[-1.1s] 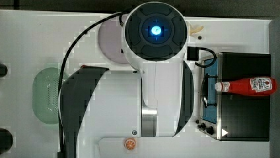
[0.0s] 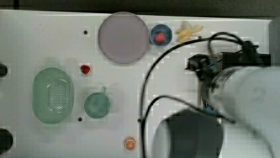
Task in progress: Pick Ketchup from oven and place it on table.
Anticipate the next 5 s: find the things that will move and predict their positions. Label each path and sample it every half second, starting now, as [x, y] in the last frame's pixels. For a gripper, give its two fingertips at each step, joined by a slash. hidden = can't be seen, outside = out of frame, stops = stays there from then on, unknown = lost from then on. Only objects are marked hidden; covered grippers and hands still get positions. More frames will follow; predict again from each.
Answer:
red ketchup bottle: hidden hidden [248, 86] [248, 86] [248, 88] [246, 89] [242, 86] [235, 74] hidden hidden hidden
gripper: [209, 98]/[195, 68] [238, 96]/[232, 70] [259, 103]/[256, 78] [258, 99]/[258, 77] [259, 103]/[260, 82] [258, 100]/[259, 84] [251, 98]/[250, 81] [231, 68]/[227, 47] [178, 58]/[167, 39] [150, 72]/[139, 58] [143, 92]/[133, 81]

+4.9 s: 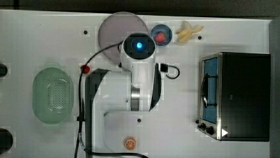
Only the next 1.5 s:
gripper: [142, 87]/[132, 75] [148, 88]/[139, 77] [158, 96]/[147, 83] [152, 92]/[139, 75]

